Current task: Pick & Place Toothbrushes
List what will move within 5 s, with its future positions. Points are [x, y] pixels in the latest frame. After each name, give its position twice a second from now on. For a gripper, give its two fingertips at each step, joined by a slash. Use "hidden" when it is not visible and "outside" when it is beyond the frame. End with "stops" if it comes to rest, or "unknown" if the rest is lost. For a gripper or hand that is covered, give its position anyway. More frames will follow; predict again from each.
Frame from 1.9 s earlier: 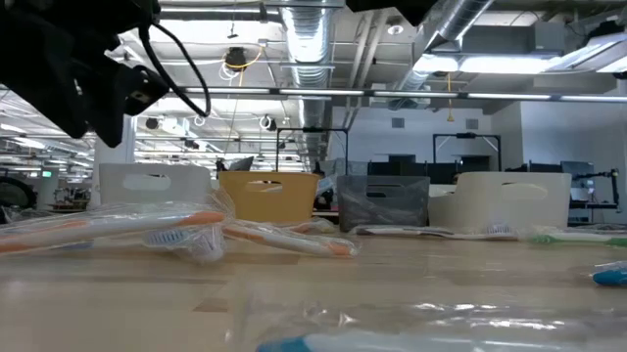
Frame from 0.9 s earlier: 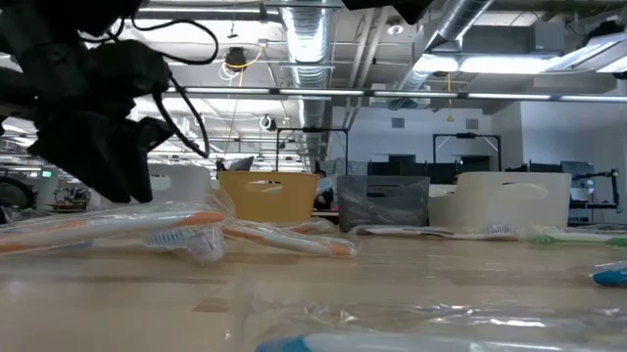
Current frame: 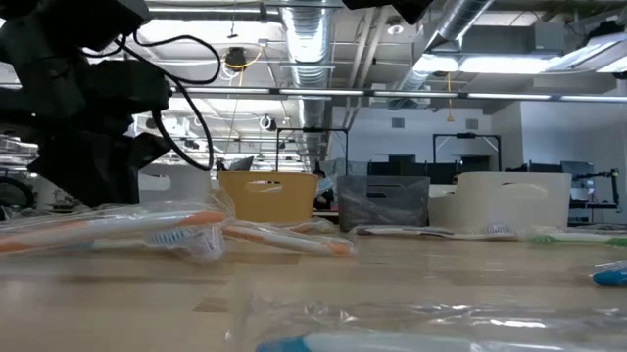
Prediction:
wrapped orange and white toothbrush: [108, 235] [114, 223] [147, 157] [174, 47] [165, 19] [168, 6] [178, 2] [184, 3] [185, 3] [185, 3] [220, 10]
robot's left gripper: [137, 221]/[127, 223] [138, 216]/[134, 216] [180, 167]/[177, 167] outside outside outside outside outside outside outside outside
robot's right gripper: outside/[349, 3] outside/[349, 3] outside/[347, 5] outside/[336, 1] outside/[302, 14] [206, 18]/[222, 53] outside/[210, 39] outside/[199, 13] outside/[198, 12] outside outside

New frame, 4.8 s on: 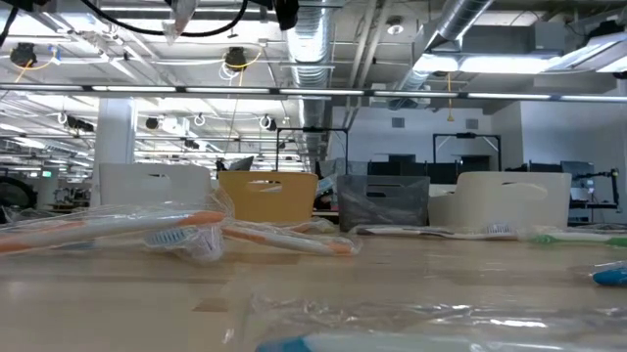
wrapped orange and white toothbrush: [185, 3] [273, 20] [362, 44] [455, 93] [470, 85] [479, 100] [481, 116] [477, 138] [477, 165] [479, 183] [483, 192]
robot's left gripper: outside outside outside outside outside [227, 6]/outside [226, 12]/outside [234, 28]/outside [230, 40]/[213, 6] stops
robot's right gripper: outside [209, 40]/[210, 42] [362, 68]/[363, 70] [467, 125]/[468, 124] [490, 110]/[491, 110] [492, 117]/[493, 117] [506, 139]/[507, 140] [491, 156]/[493, 157] [507, 179]/[509, 179] [519, 198]/[520, 198] [522, 195]/[523, 194]

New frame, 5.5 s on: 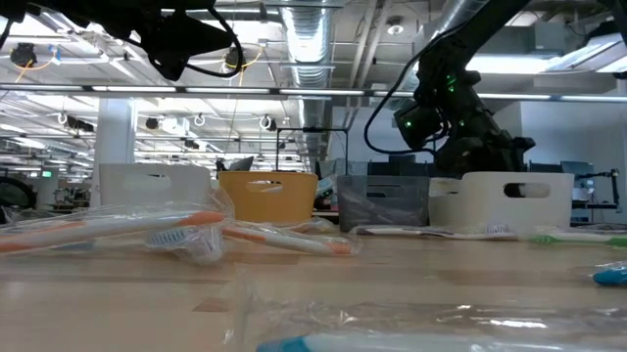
robot's left gripper: [230, 40]/[213, 6] [230, 40]/[213, 6] [230, 40]/[213, 6] [230, 40]/[213, 6] [230, 40]/[213, 6] [230, 40]/[213, 6] [230, 40]/[212, 7] [228, 46]/[210, 15] [224, 47]/[205, 15] stops
robot's right gripper: [519, 201]/[522, 200] [520, 200]/[528, 198] [515, 181]/[526, 179] [466, 114]/[474, 121] [517, 26]/[512, 45] [566, 4]/[553, 26] outside/[571, 16] outside/[552, 6] outside outside/[561, 8] outside/[610, 125]

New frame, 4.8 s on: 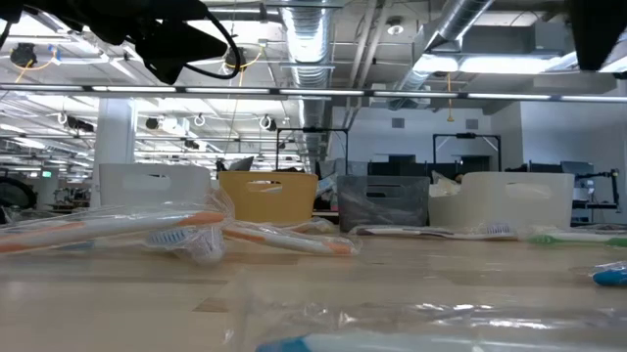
wrapped blue and white toothbrush: [615, 277] [615, 277] [615, 277] [615, 277] [615, 277] [609, 266] [609, 267] [544, 242] [406, 142] [308, 64] [249, 27]
robot's left gripper: [223, 48]/[204, 17] [223, 48]/[204, 17] [223, 48]/[204, 17] [223, 48]/[204, 17] [223, 48]/[204, 17] [223, 48]/[204, 17] [223, 48]/[204, 17] [224, 48]/[204, 18] [214, 73]/[192, 50] [197, 1]/outside outside
robot's right gripper: outside/[592, 70] outside/[608, 151] outside/[602, 151] outside outside outside outside [486, 245]/[484, 245] [358, 138]/[356, 138] outside outside

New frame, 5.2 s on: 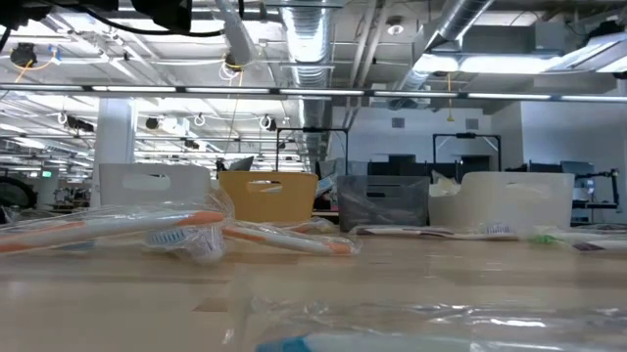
wrapped blue and white toothbrush: [225, 12] [219, 16] [218, 14] [204, 18] [218, 24] [232, 31] [247, 37] [288, 92] [297, 135] [290, 151] [279, 161]
robot's left gripper: outside outside outside outside outside [239, 64]/[239, 62] [253, 45]/[254, 44] [291, 107]/[292, 106] [295, 150]/[296, 149] [283, 161]/[284, 160] [273, 174]/[274, 173]
robot's right gripper: outside outside outside outside outside outside outside outside [416, 24]/[417, 19] stops

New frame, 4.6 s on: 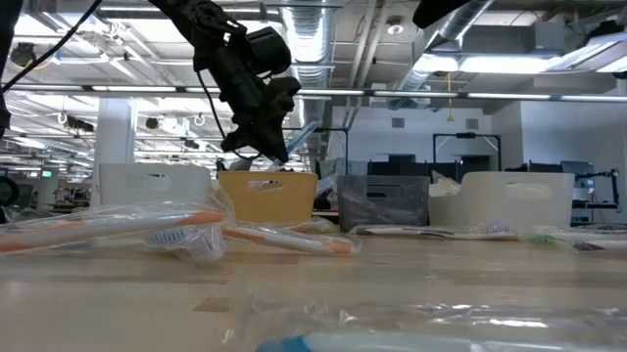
wrapped blue and white toothbrush: [288, 154] [276, 163] [276, 167] [275, 179] [274, 188] stops
robot's left gripper: [283, 161]/[284, 161] [272, 176]/[274, 175] [274, 177]/[277, 175] [274, 178]/[282, 172] [286, 173]/[295, 164] [288, 90]/[293, 77] [245, 29]/[238, 7] [216, 46]/[199, 29] [212, 50]/[195, 33] stops
robot's right gripper: [416, 25]/[416, 20] [415, 25]/[416, 21] [415, 25]/[416, 21] [416, 25]/[417, 20] [461, 5]/[451, 3] outside/[518, 11] outside [354, 40]/[350, 49] [278, 143]/[272, 149] [250, 173]/[246, 179] [254, 184]/[256, 187]

